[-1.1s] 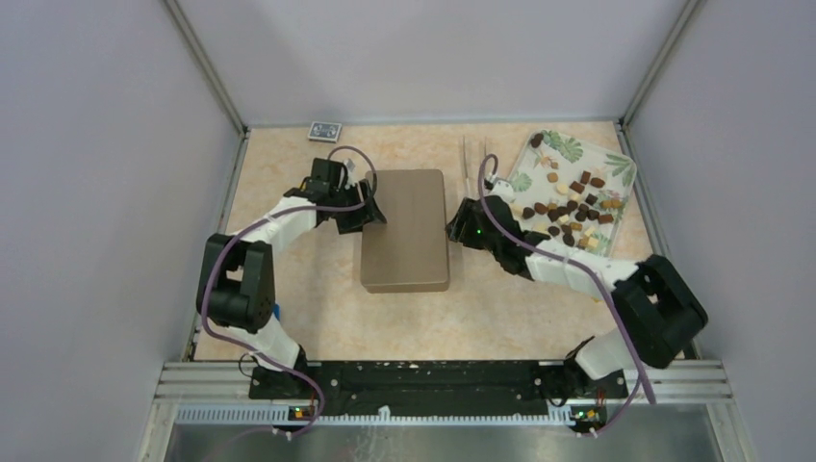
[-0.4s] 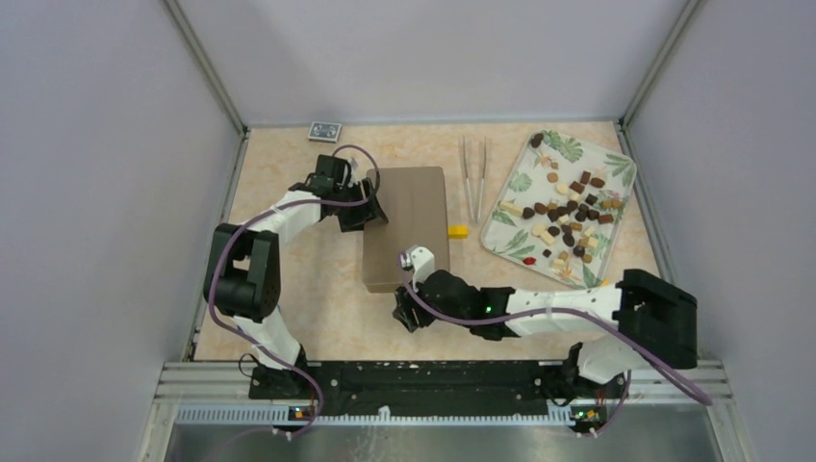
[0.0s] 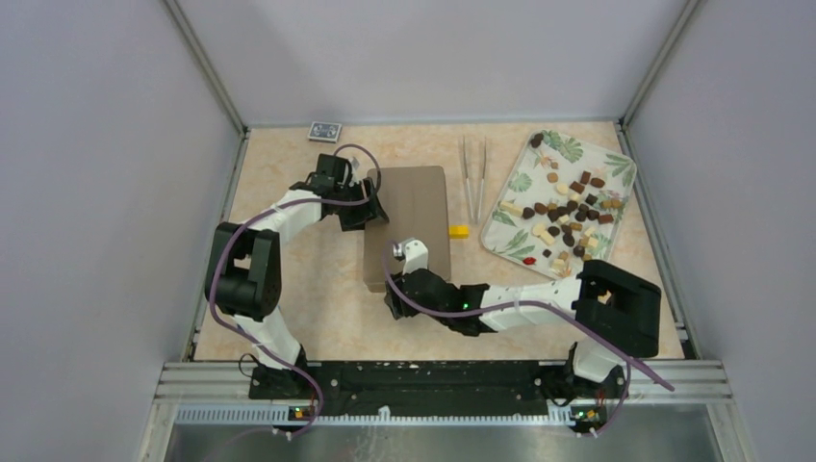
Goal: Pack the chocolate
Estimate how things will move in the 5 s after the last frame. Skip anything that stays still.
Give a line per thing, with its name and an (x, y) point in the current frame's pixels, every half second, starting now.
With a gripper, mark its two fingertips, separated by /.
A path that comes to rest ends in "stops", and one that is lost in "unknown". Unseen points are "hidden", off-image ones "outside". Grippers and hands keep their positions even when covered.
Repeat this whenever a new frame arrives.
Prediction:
robot's left gripper: (369, 227)/(388, 219) (372, 224)/(391, 217) (375, 219)/(394, 212) (377, 222)/(396, 215) (378, 221)/(398, 214) (374, 179)/(397, 171) (392, 180)/(412, 172) (391, 169)/(411, 162) (389, 195)/(408, 188) (380, 178)/(401, 170) (394, 178)/(413, 171)
robot's right gripper: (386, 298)/(402, 288) (389, 286)/(406, 279) (391, 279)/(409, 273) (420, 248)/(439, 245) (435, 251)/(455, 248) (435, 157)/(456, 158) (423, 170)/(440, 172) (426, 150)/(444, 153) (413, 253)/(428, 250) (427, 219)/(445, 216) (427, 236)/(445, 236)

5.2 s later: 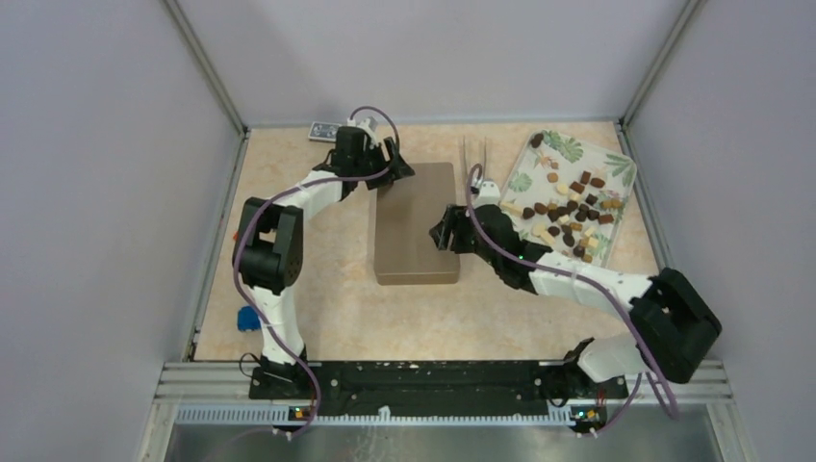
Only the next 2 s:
robot's left gripper: (393, 179)/(413, 171) (434, 140)/(455, 136) (439, 162)/(459, 158) (381, 169)/(411, 170) (346, 247)/(378, 245)
robot's right gripper: (431, 230)/(451, 229) (476, 210)/(496, 212) (504, 228)/(525, 232) (515, 228)/(552, 238) (524, 239)/(563, 248)

